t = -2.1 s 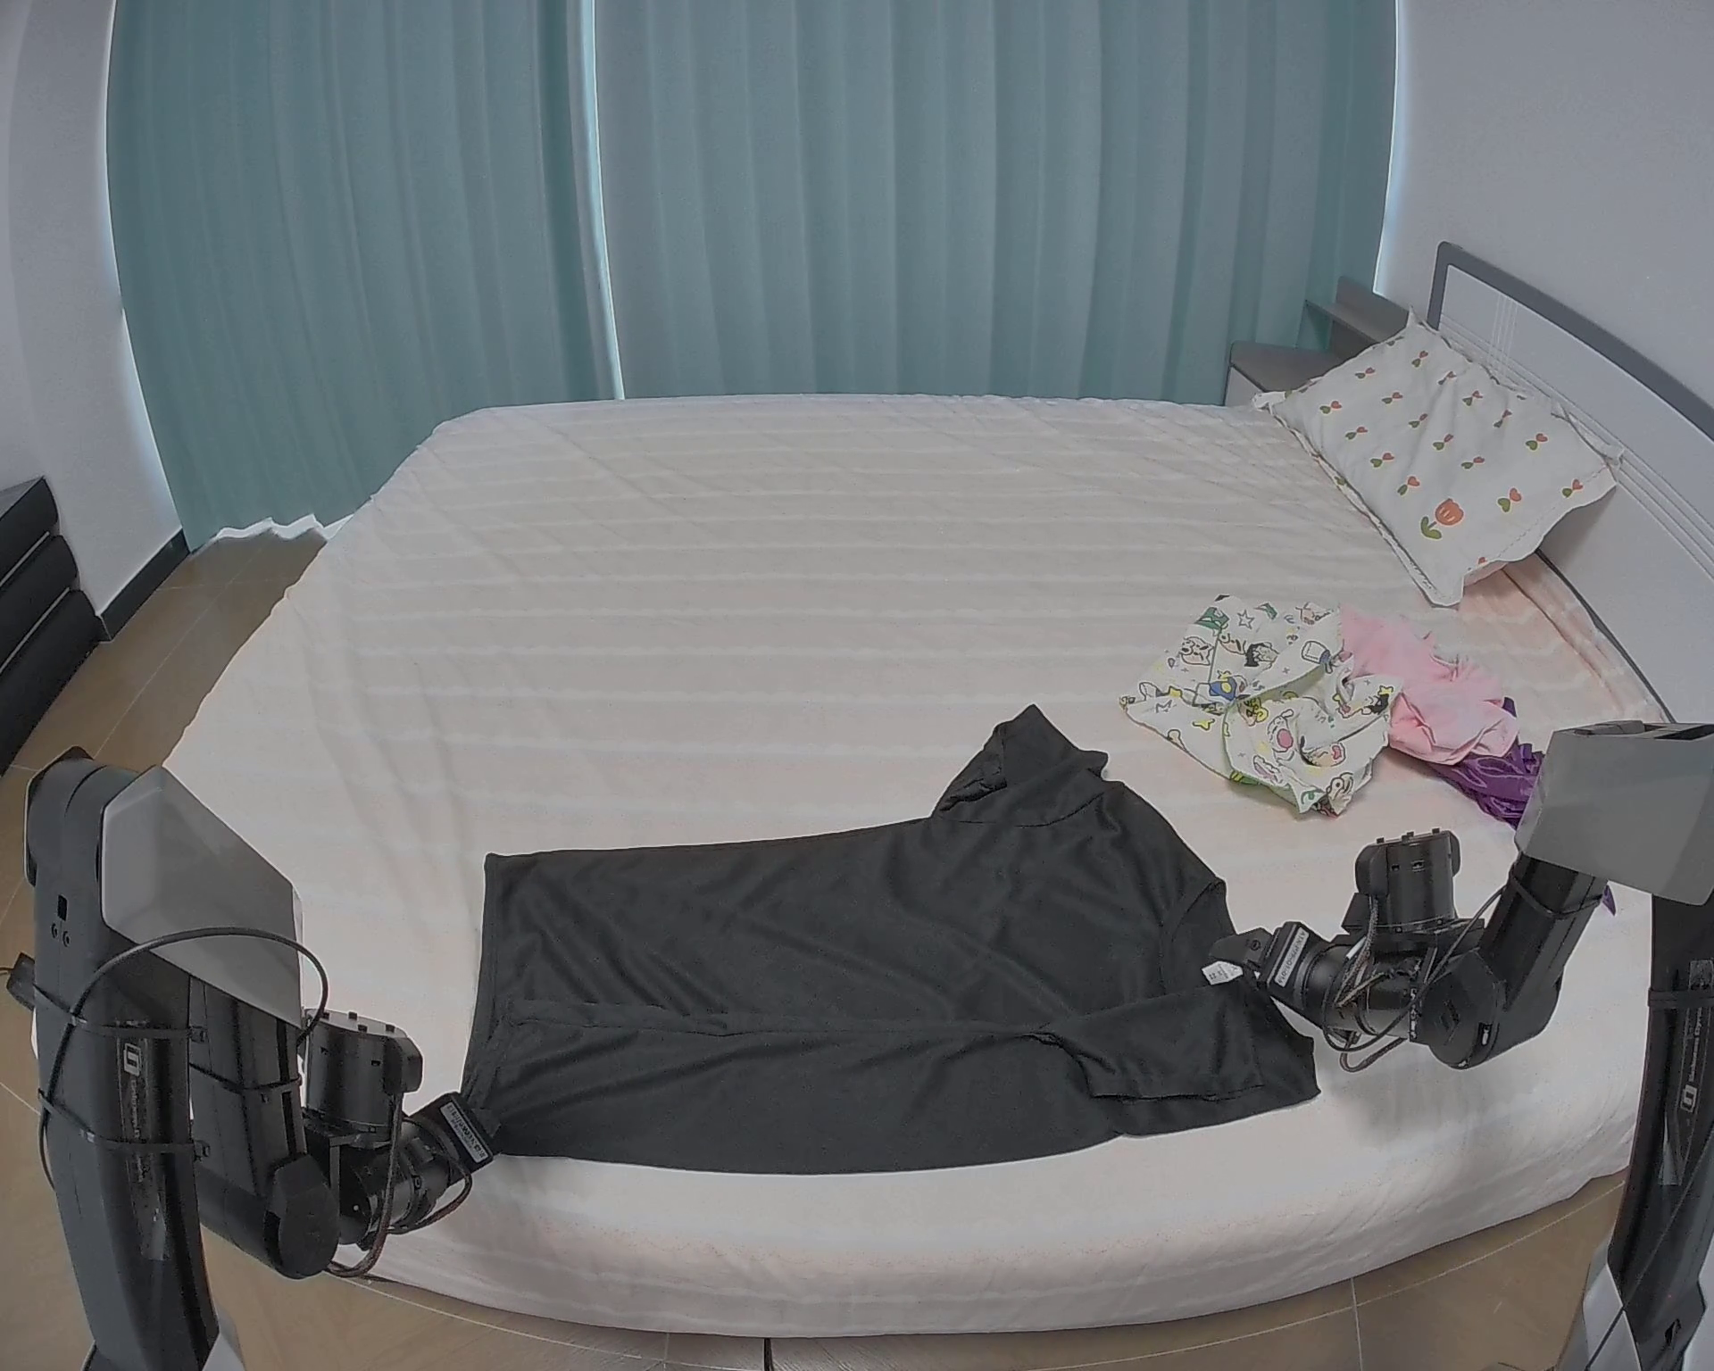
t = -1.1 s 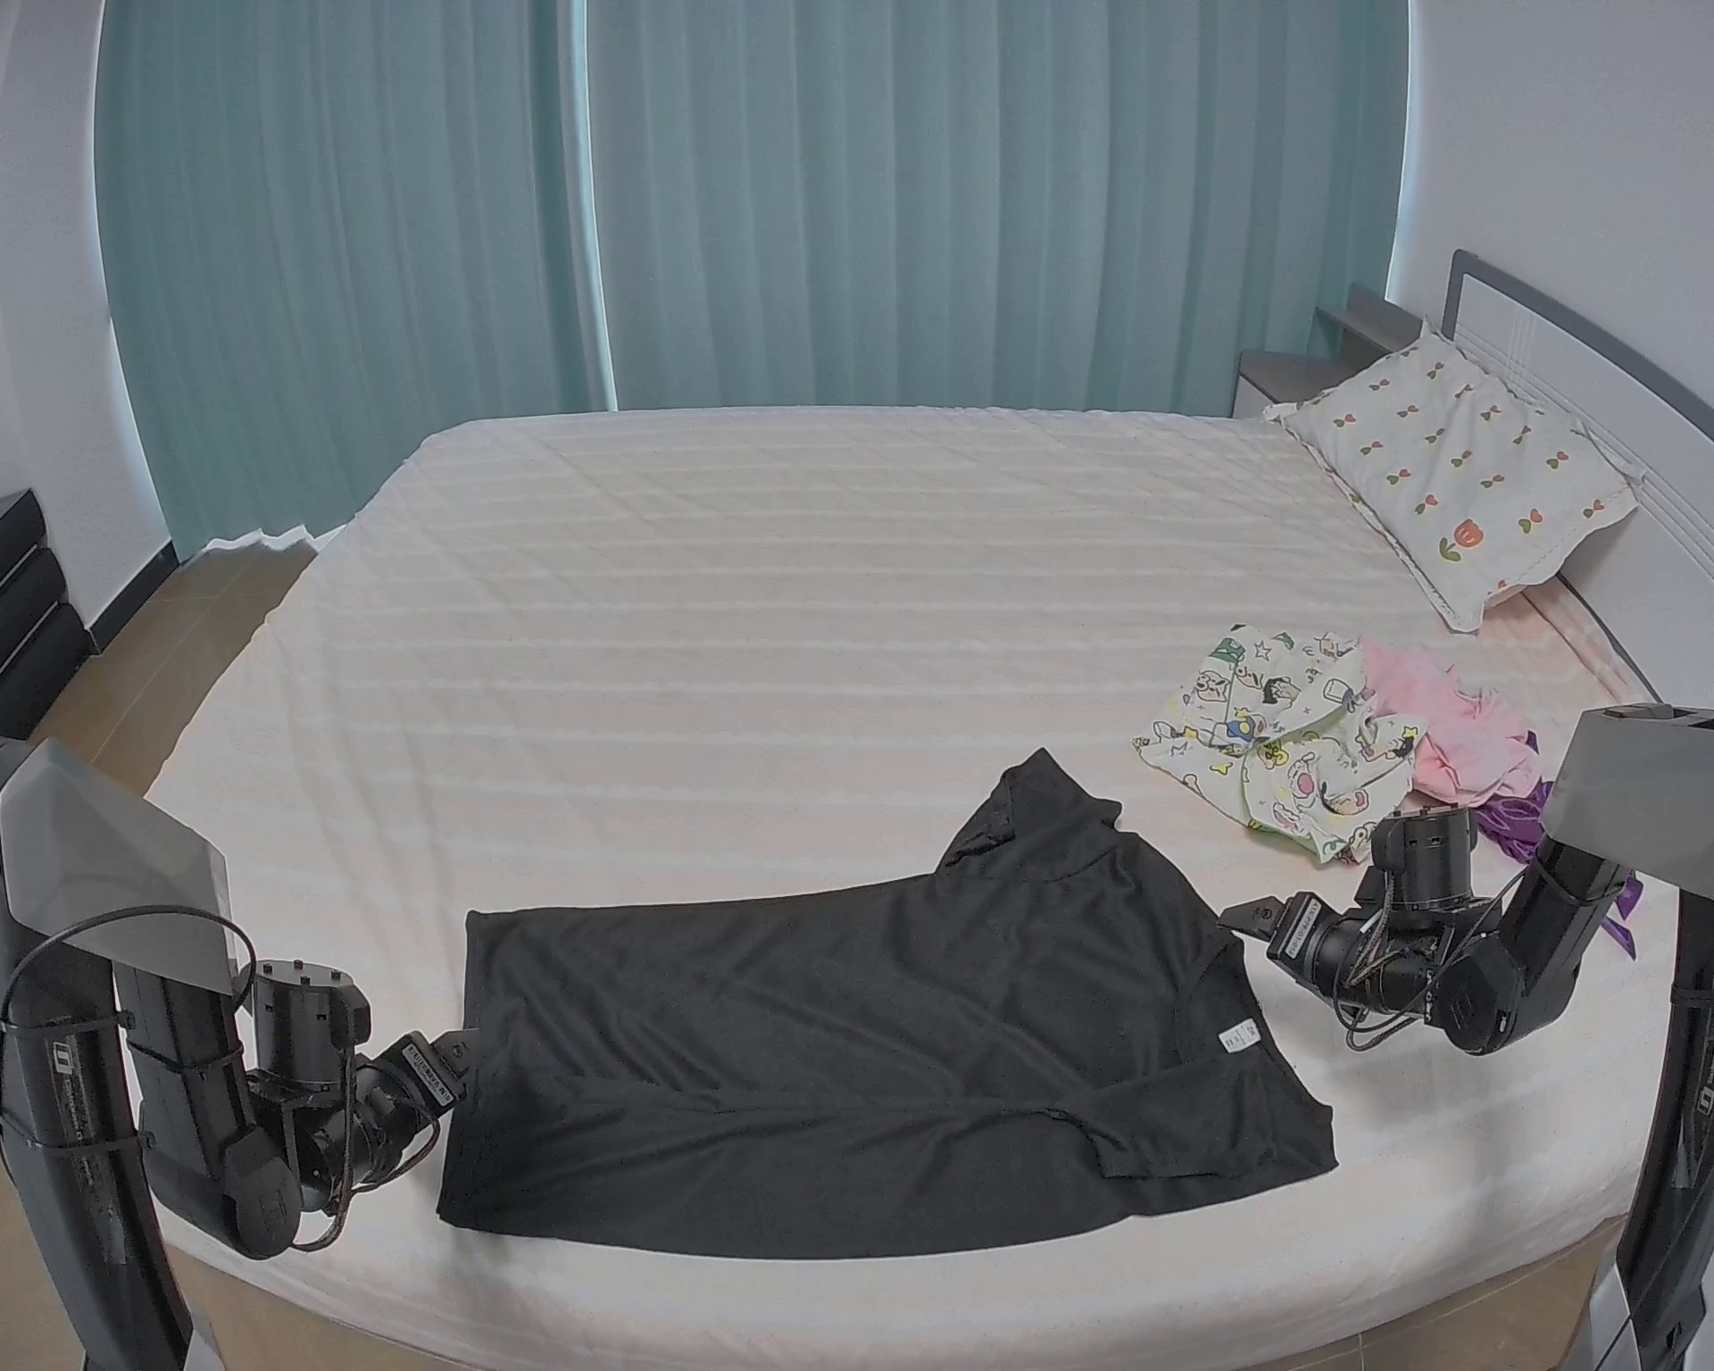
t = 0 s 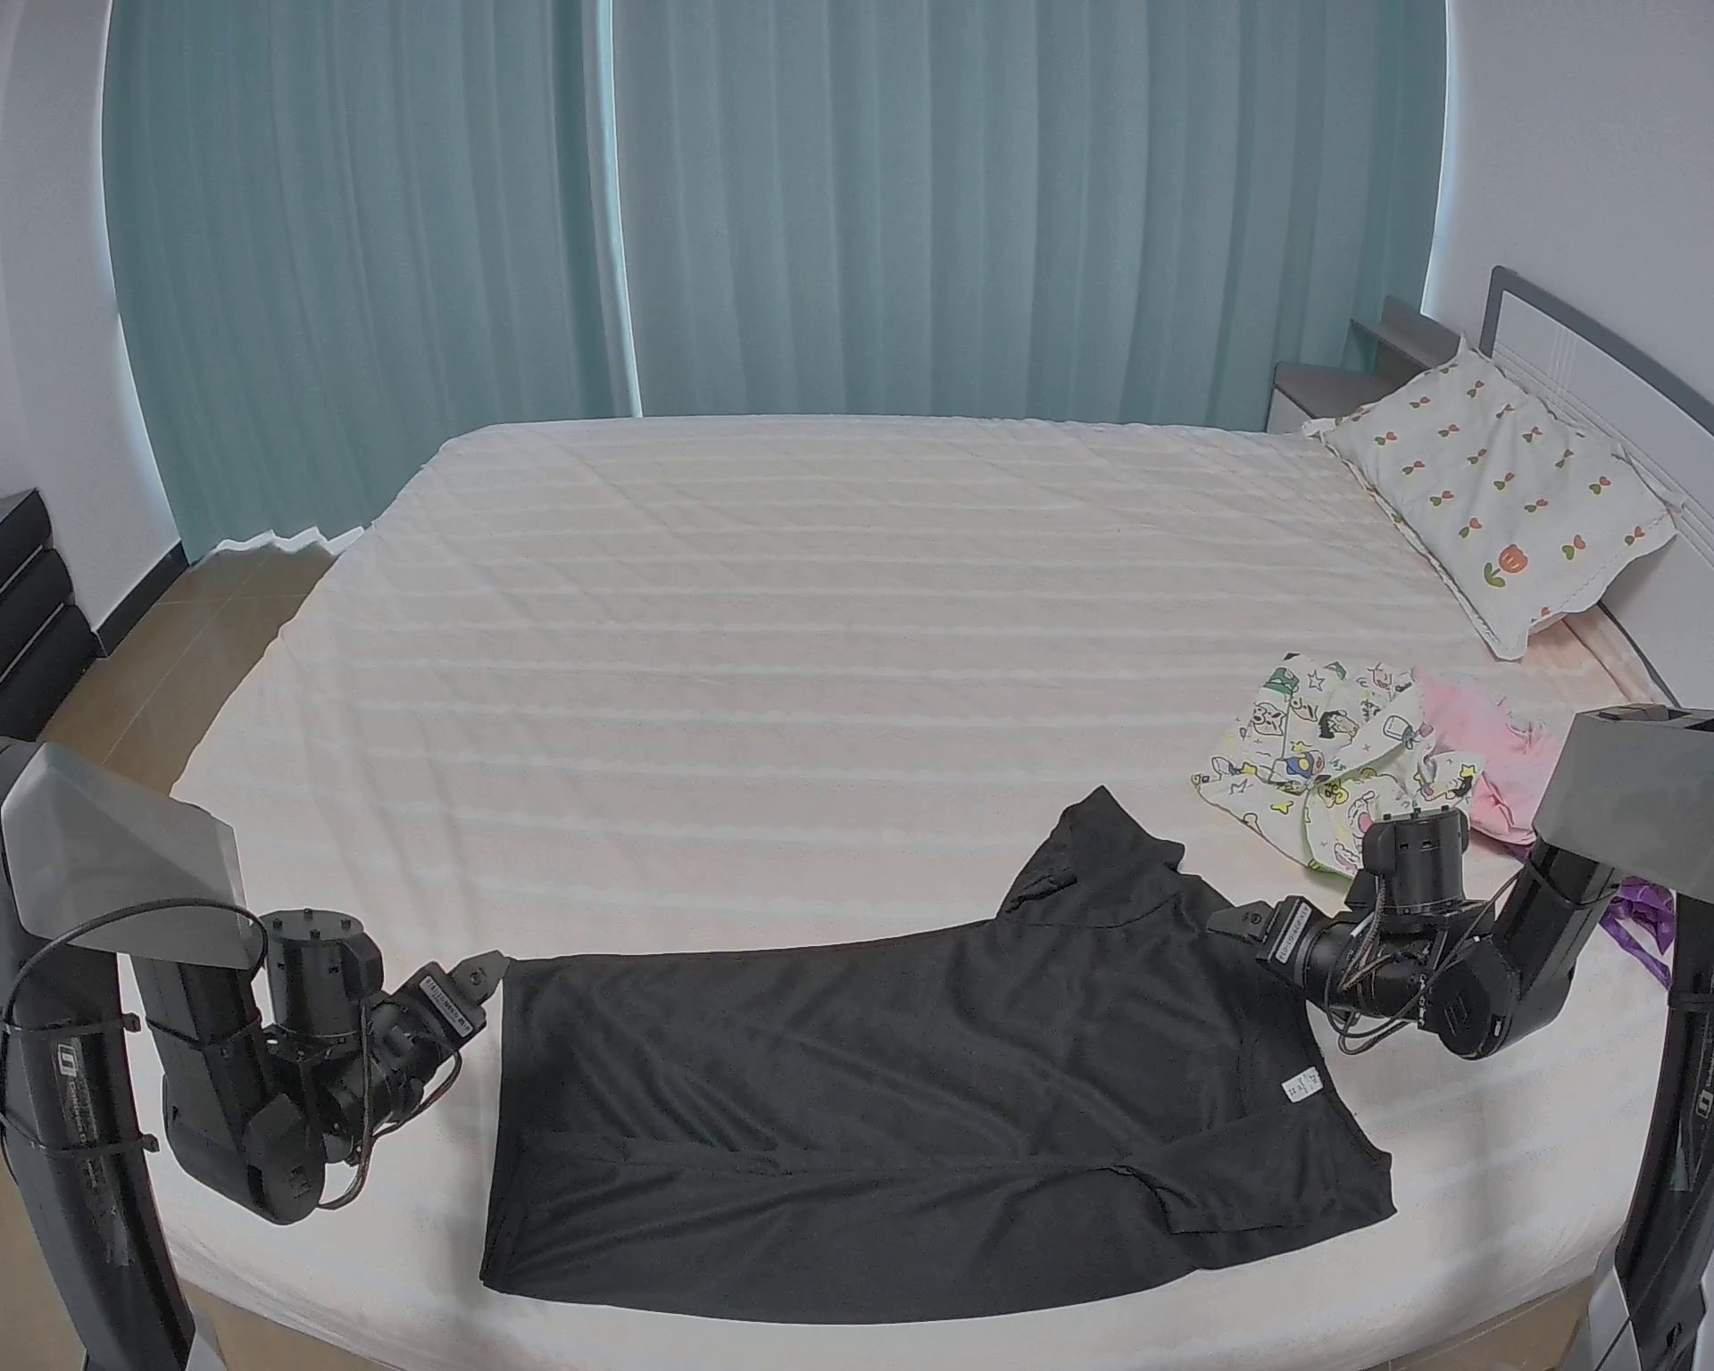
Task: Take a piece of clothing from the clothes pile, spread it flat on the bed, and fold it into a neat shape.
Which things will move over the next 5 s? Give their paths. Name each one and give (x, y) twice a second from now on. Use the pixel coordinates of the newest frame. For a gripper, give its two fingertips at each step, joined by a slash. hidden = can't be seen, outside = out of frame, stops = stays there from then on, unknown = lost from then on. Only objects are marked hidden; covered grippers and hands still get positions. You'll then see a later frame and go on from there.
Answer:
robot's left gripper: (416, 1030)/(495, 961) (477, 966)/(568, 925) (504, 977)/(593, 940) (531, 955)/(538, 952) (505, 945)/(510, 941) (498, 939)/(504, 934) (494, 935)/(500, 930) (484, 926)/(490, 922) (470, 906)/(476, 902) (455, 908)/(461, 904) (446, 925)/(452, 922)
robot's right gripper: (1218, 920)/(1292, 977) (1213, 925)/(1288, 982) (1211, 923)/(1286, 979) (1165, 840)/(1245, 887) (1121, 797)/(1203, 840) (1112, 820)/(1185, 858) (1167, 819)/(1171, 821) (1178, 794)/(1182, 796) (1197, 783)/(1201, 785) (1215, 820)/(1220, 822) (1254, 860)/(1258, 862)

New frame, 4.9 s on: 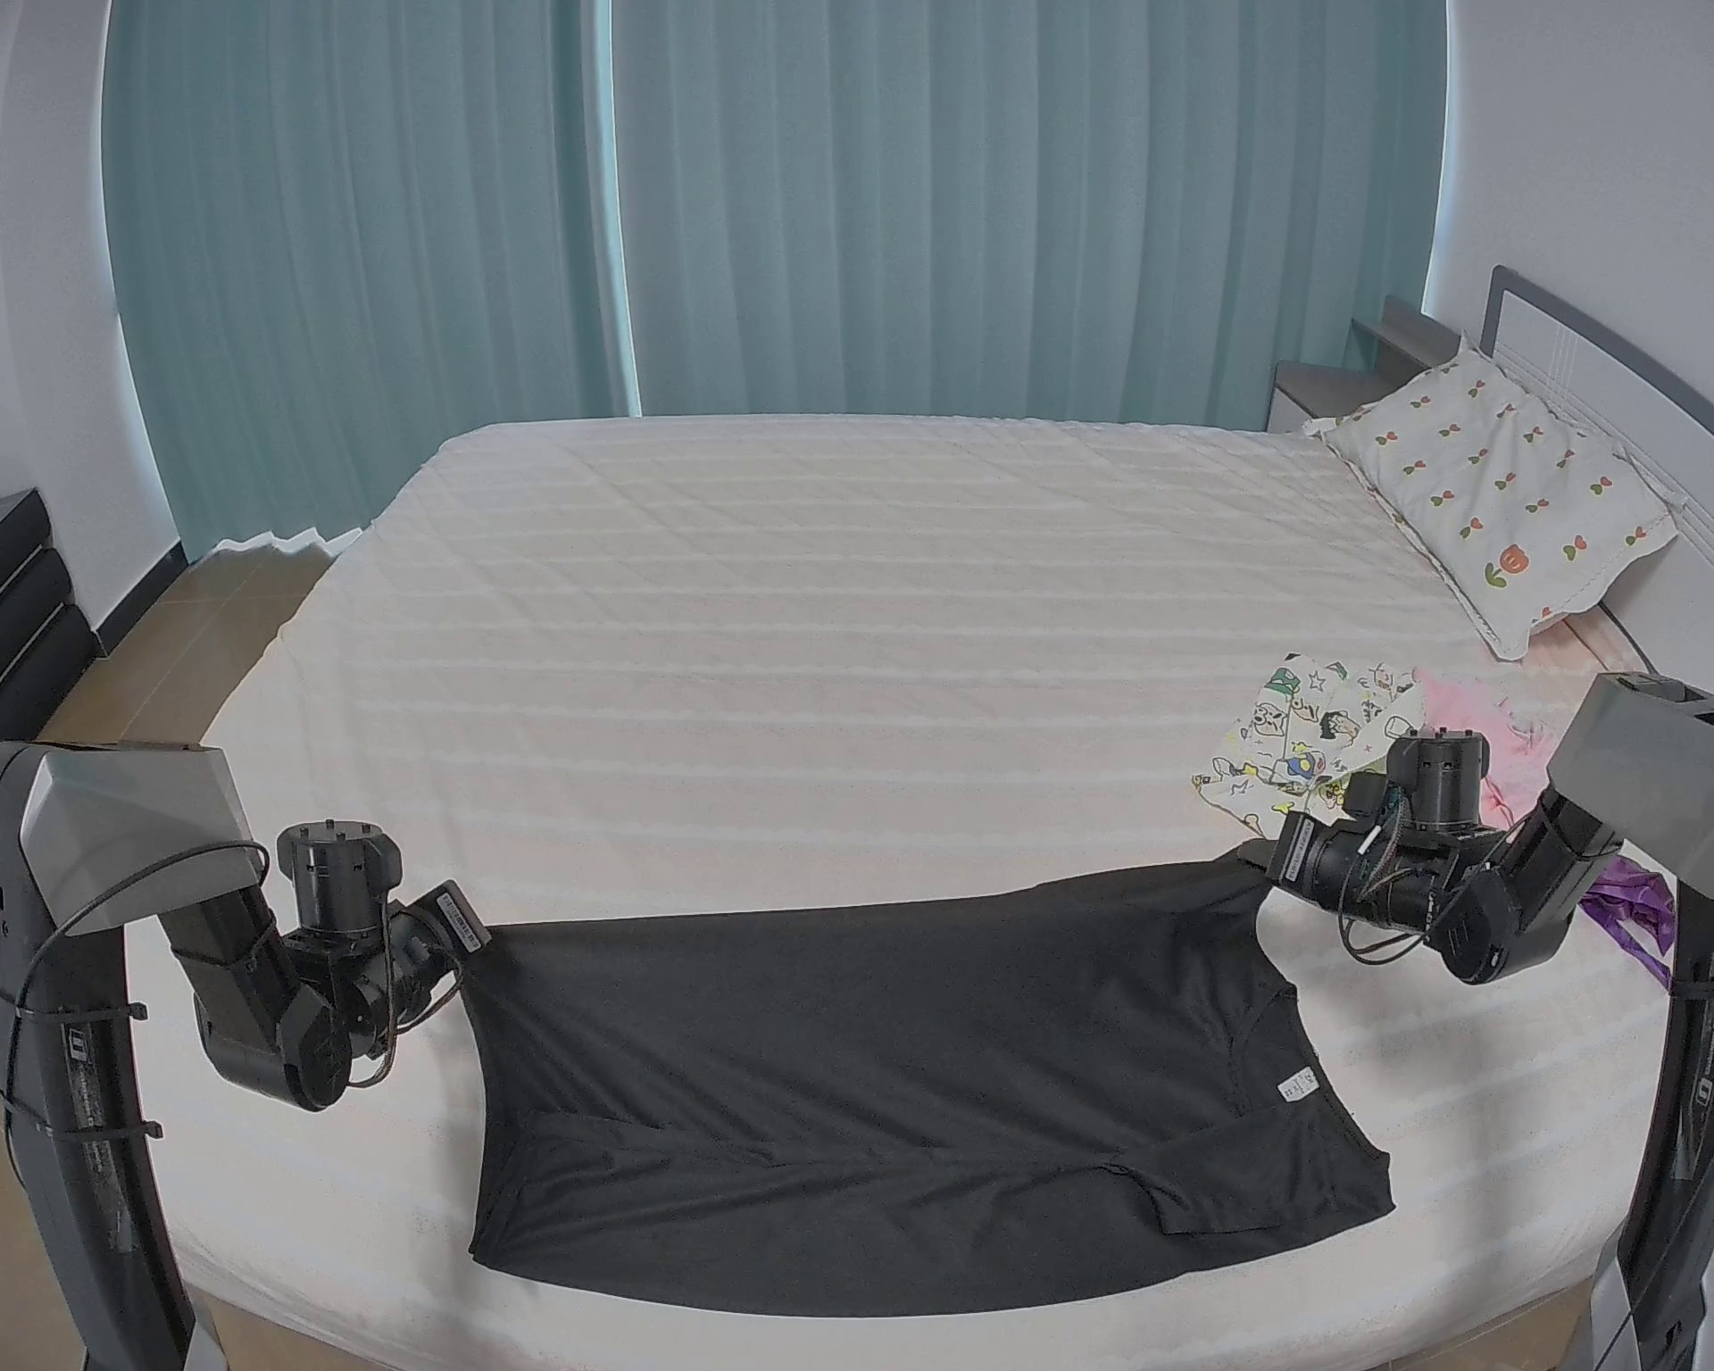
black T-shirt: (943, 1093) (940, 1143) (948, 1155) stops
robot's left gripper: (447, 916)/(453, 911) (449, 993)/(456, 990) (476, 1070)/(483, 1068) (426, 1127)/(523, 1092) (390, 1074)/(453, 995) (405, 1078)/(464, 997) (406, 1087)/(466, 1007) (412, 1096)/(473, 1017) (426, 1107)/(491, 1030) stops
robot's right gripper: (1250, 846)/(1254, 848) (1267, 943)/(1271, 945) (1262, 1053)/(1269, 1055) (1241, 1049)/(1312, 1073) (1205, 988)/(1275, 1015) (1192, 1002)/(1248, 1015) (1245, 1000)/(1249, 1001) (1210, 944)/(1285, 967) (1090, 969)/(1169, 1011) (1062, 957)/(1143, 998) (1054, 991)/(1138, 1031)

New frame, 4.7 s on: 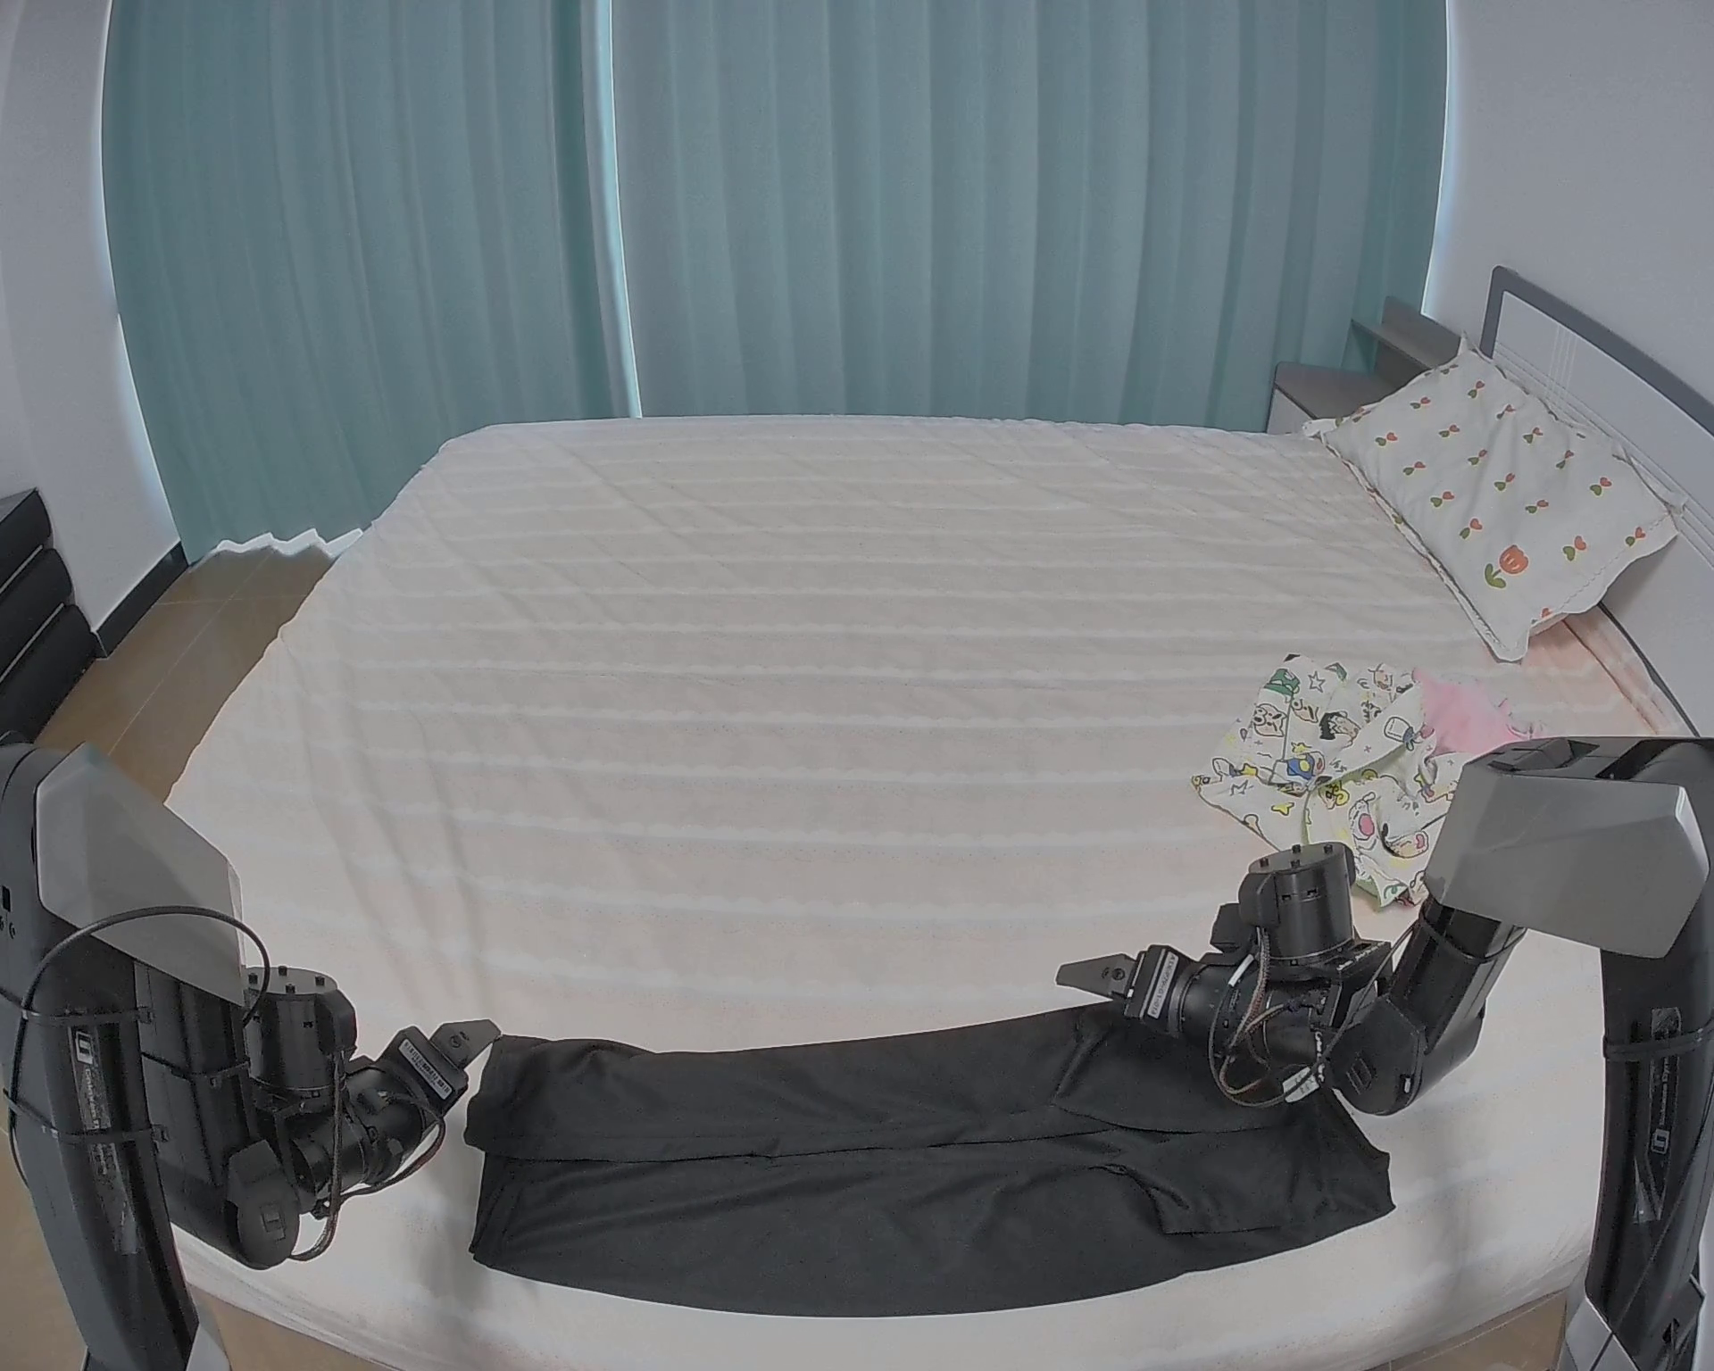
black T-shirt: (951, 1159) (951, 1159) (951, 1159) (950, 1151) (947, 1119) (945, 1089) stops
robot's left gripper: (427, 1108)/(492, 1031) (428, 1111)/(494, 1035) (429, 1113)/(495, 1038) (442, 1136)/(514, 1065) (447, 1161)/(523, 1093) (450, 1159)/(525, 1091) (451, 1158)/(526, 1089) (452, 1155)/(527, 1086) (453, 1155)/(528, 1087) (453, 1155)/(528, 1086) (436, 1105)/(507, 1031)
robot's right gripper: (1065, 970)/(1148, 1012) (1044, 977)/(1129, 1018) (1043, 894)/(1125, 937) (1156, 902)/(1237, 954) (1221, 951)/(1288, 1020) (1229, 953)/(1301, 1003) (1179, 966)/(1254, 994) (1199, 963)/(1271, 991) (1228, 979)/(1235, 982) (1259, 966)/(1263, 968) (1239, 962)/(1285, 984)

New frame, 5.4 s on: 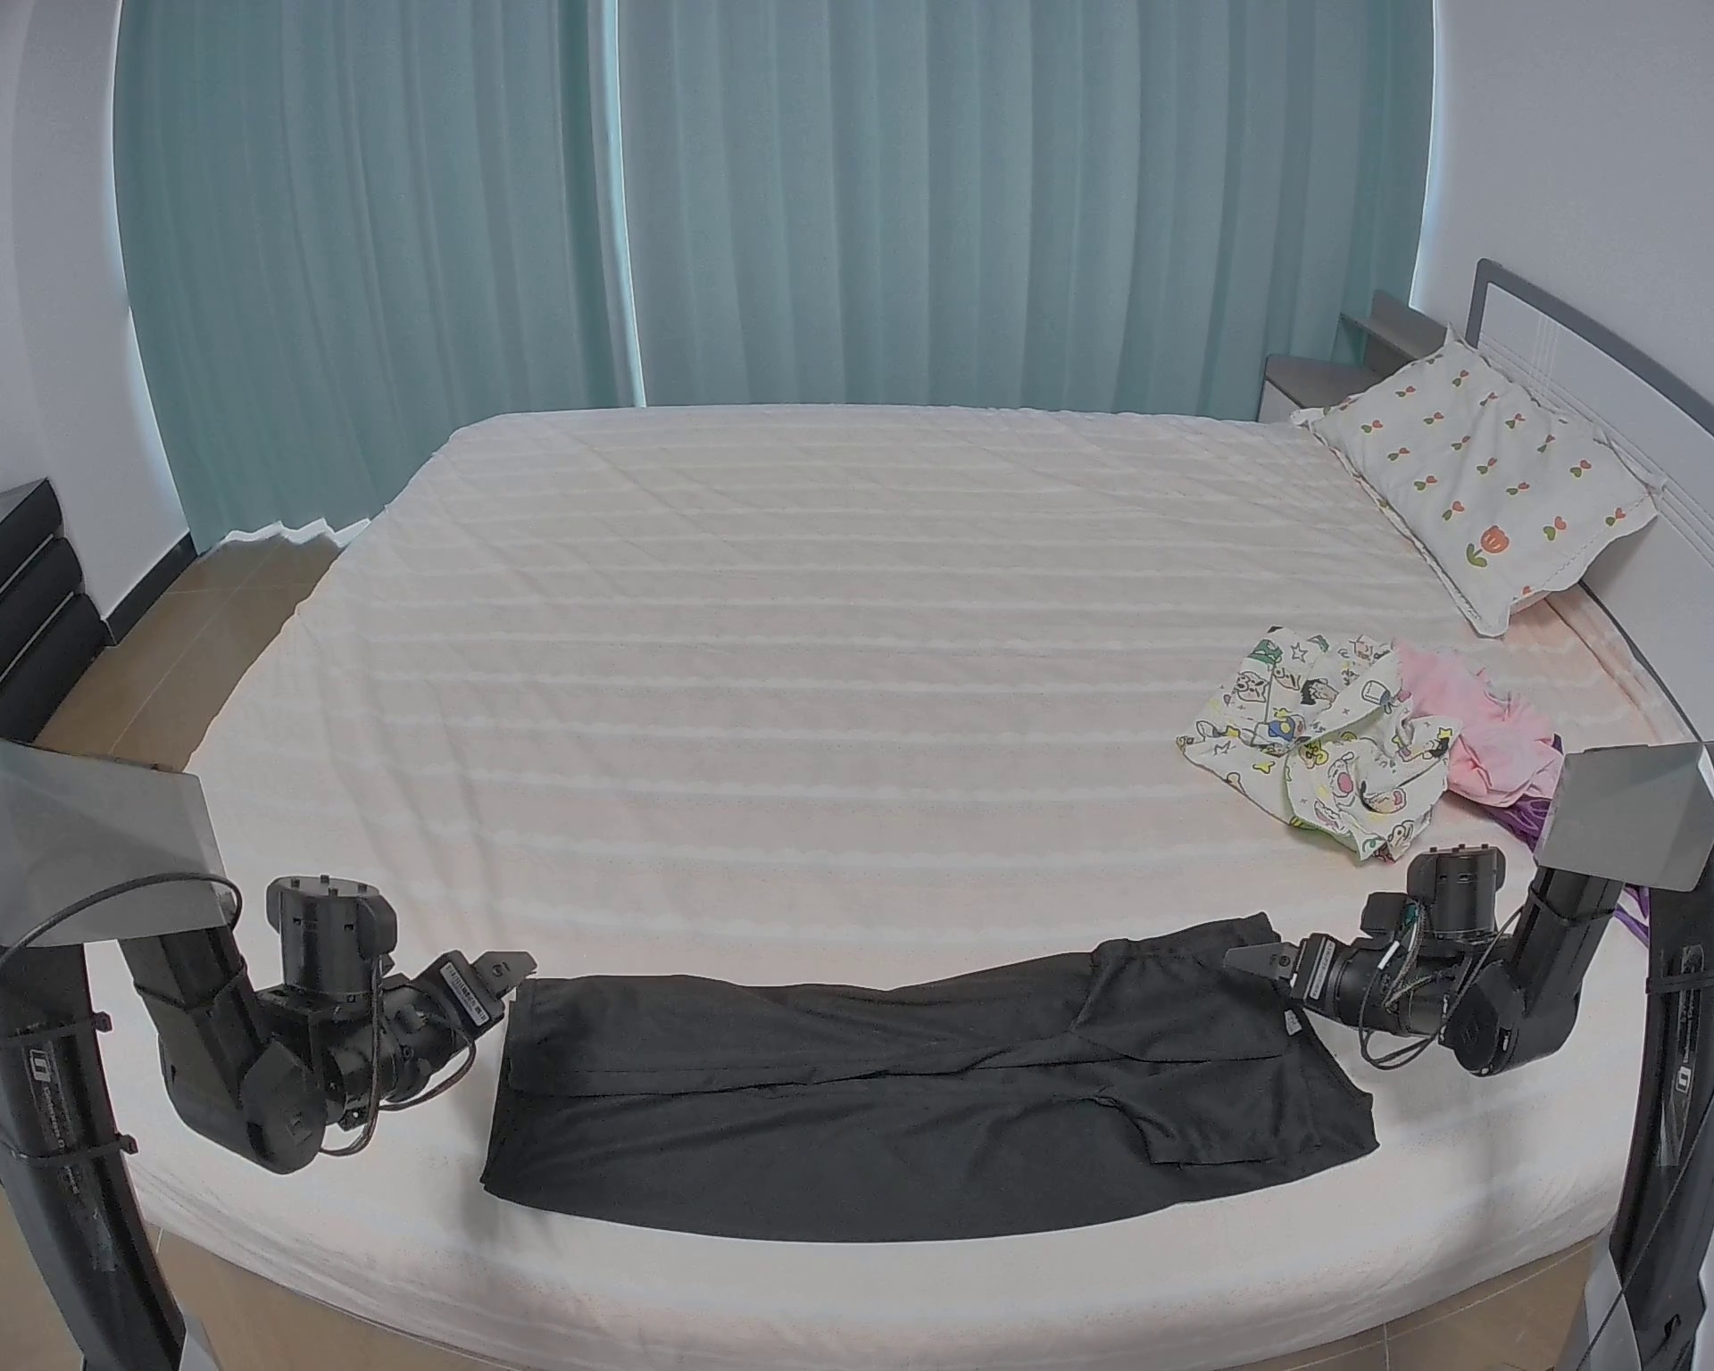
robot's left gripper: (446, 1031)/(528, 966) (503, 1030)/(595, 984) (518, 1045)/(600, 1007) (535, 1010)/(540, 1008) (533, 996)/(538, 994) (533, 979)/(538, 976) (512, 921)/(516, 917) (493, 913)/(497, 909) (501, 977)/(505, 974) (503, 1021)/(508, 1019) (497, 1039)/(513, 1032)
robot's right gripper: (1232, 955)/(1299, 987) (1219, 968)/(1285, 1001) (1213, 973)/(1280, 1006) (1212, 962)/(1278, 995) (1201, 958)/(1267, 994) (1232, 966)/(1236, 968) (1240, 869)/(1243, 872) (1249, 904)/(1252, 907) (1262, 978)/(1267, 980) (1271, 1009)/(1275, 1010) (1267, 1031)/(1291, 1034)

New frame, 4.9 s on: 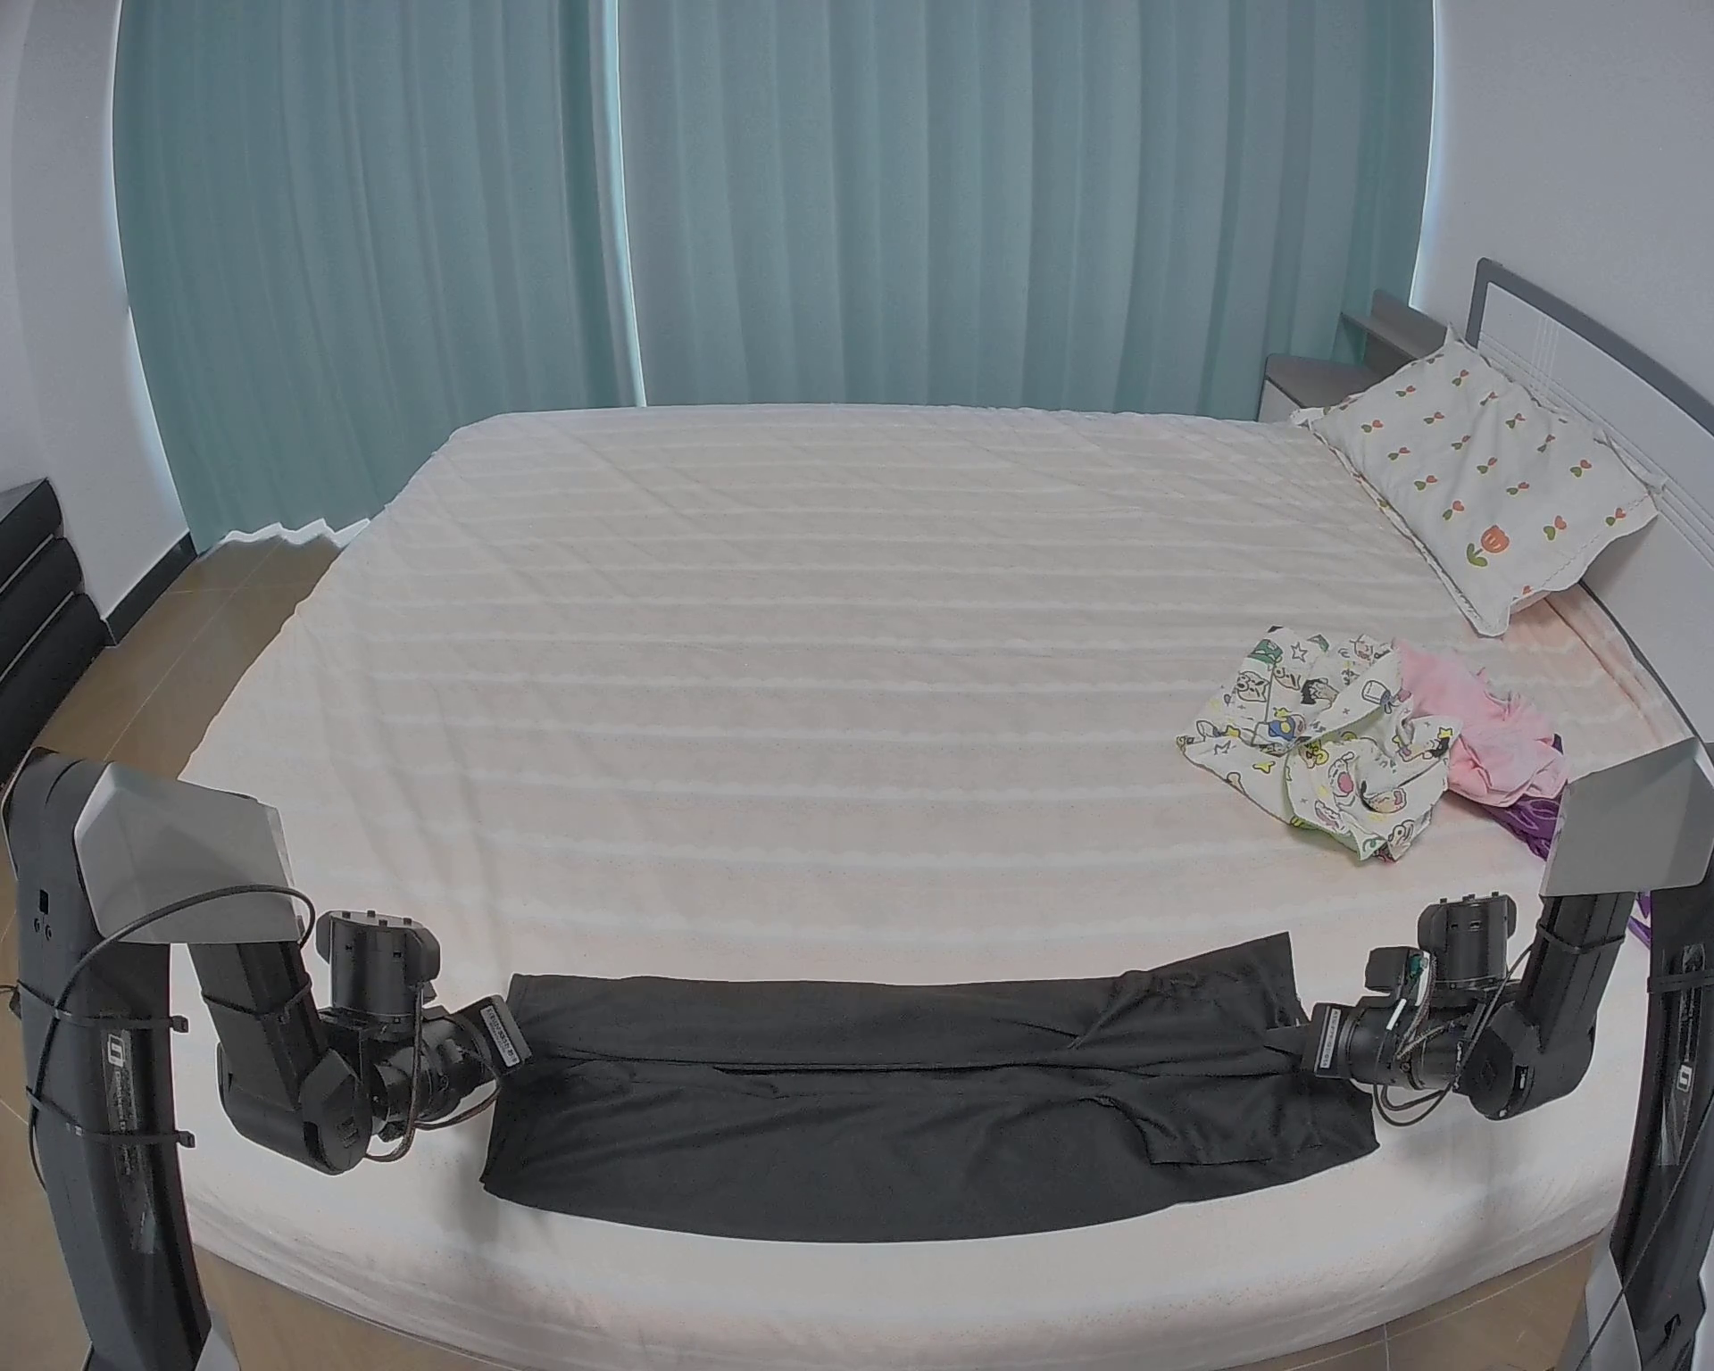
black T-shirt: (935, 1093) (935, 1093) (935, 1093) (935, 1046) stops
robot's left gripper: (501, 1036)/(509, 1033) (445, 1042)/(535, 998) (436, 1083)/(523, 1028) (459, 1130)/(546, 1072) (486, 1122)/(573, 1058) (514, 1107)/(528, 1097) (512, 1121)/(517, 1117) (512, 1124)/(518, 1120) (509, 1135)/(515, 1132) (495, 1156)/(501, 1154) (458, 1172)/(532, 1142)
robot's right gripper: (1274, 1033)/(1285, 1034) (1248, 985)/(1321, 1000) (1280, 979)/(1347, 1022) (1288, 1007)/(1347, 1062) (1268, 1020)/(1330, 1076) (1276, 1036)/(1343, 1090) (1281, 1042)/(1352, 1095) (1287, 1061)/(1357, 1111) (1326, 1079)/(1331, 1081) (1347, 1077)/(1351, 1080) (1317, 1055)/(1381, 1094)

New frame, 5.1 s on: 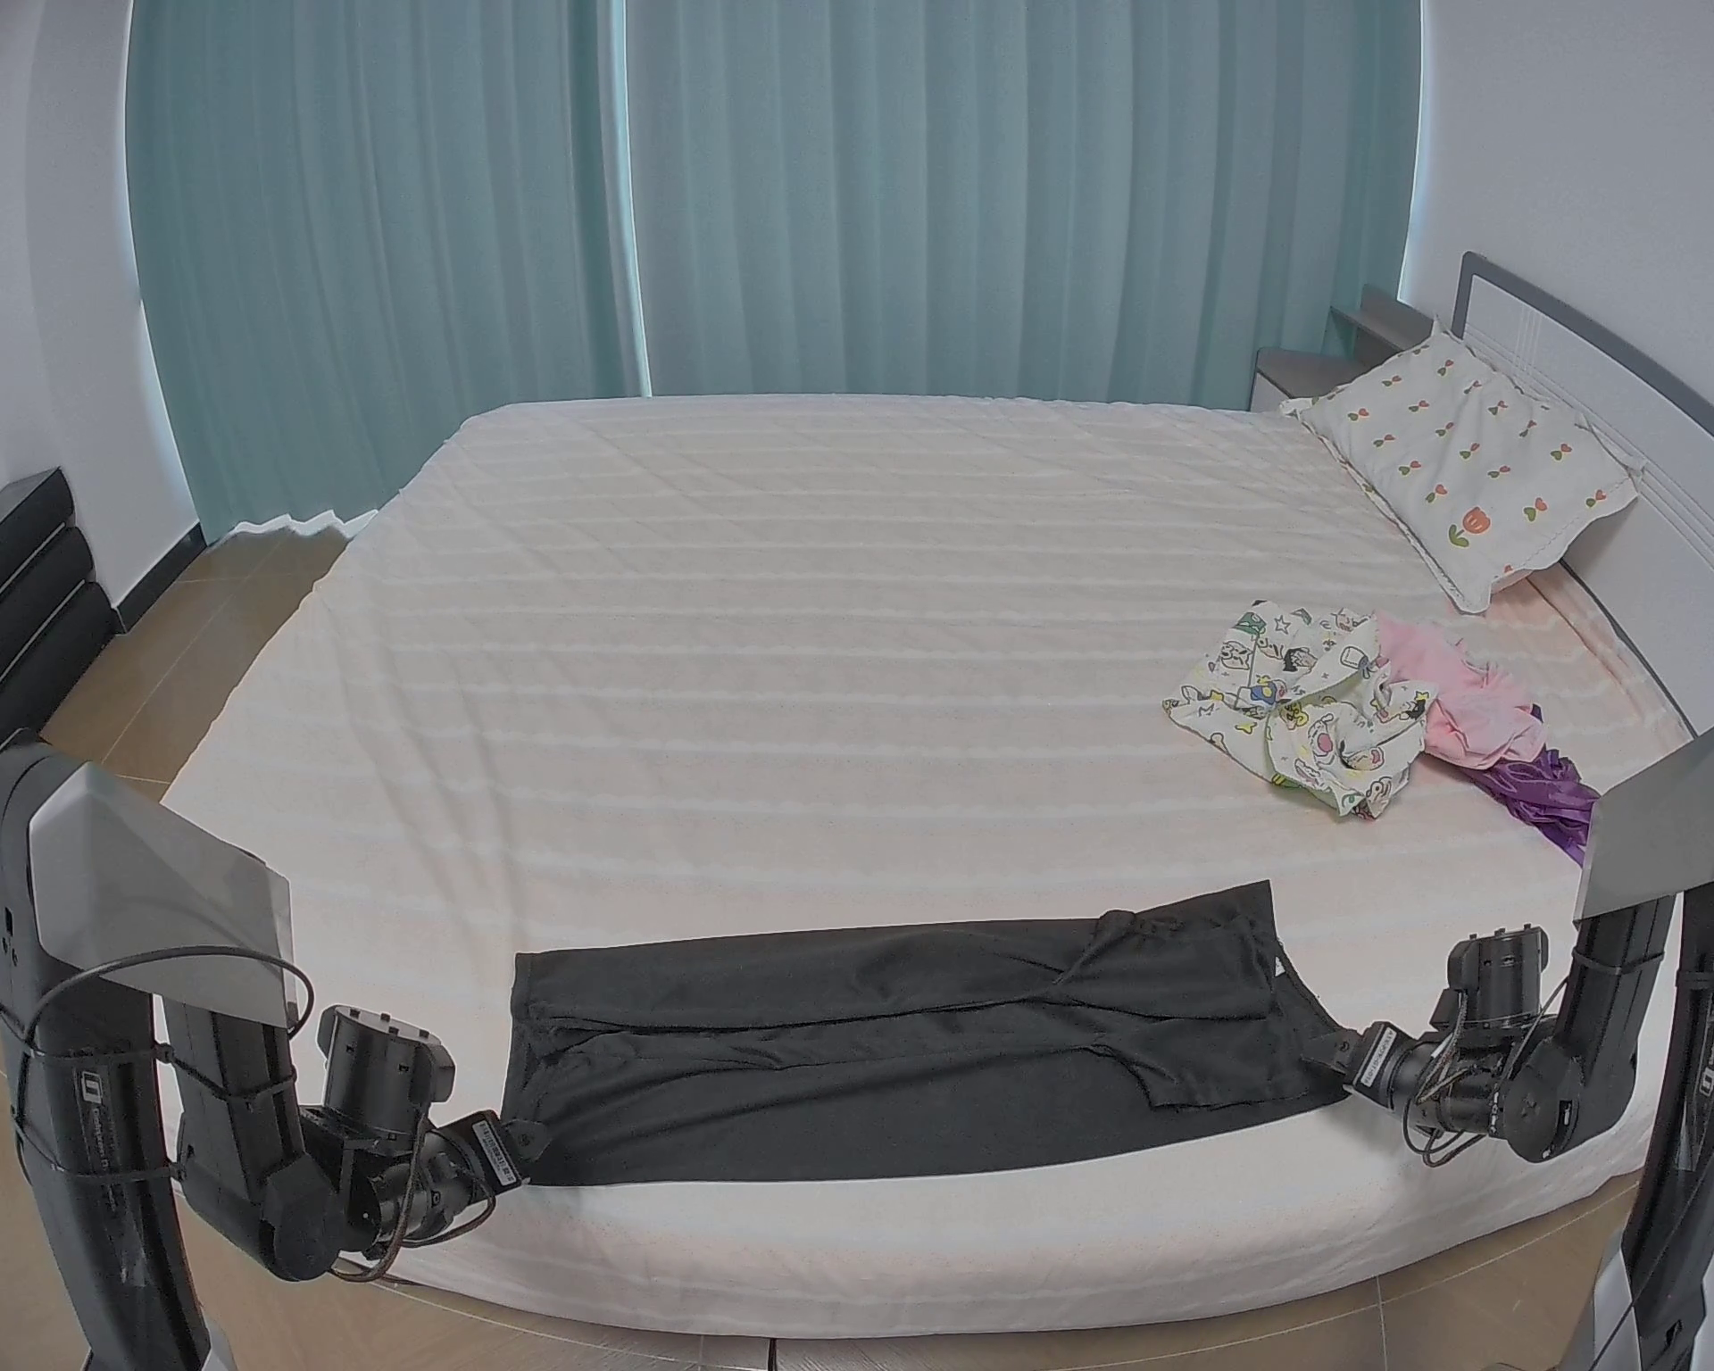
robot's left gripper: (446, 1172)/(538, 1135) (450, 1051)/(544, 996) (501, 998)/(598, 949) (507, 989)/(600, 942) (521, 960)/(526, 957) (490, 967)/(536, 934) (500, 988)/(577, 925) (511, 1037)/(603, 1012) (504, 1051)/(601, 1031) (531, 1051)/(580, 1042) (511, 1048)/(517, 1047)
robot's right gripper: (1313, 1048)/(1386, 1094) (1340, 975)/(1403, 1032) (1333, 983)/(1394, 1041) (1321, 994)/(1384, 1050) (1320, 998)/(1383, 1054) (1314, 1002)/(1378, 1056) (1314, 1003)/(1378, 1057) (1311, 1008)/(1376, 1062) stops

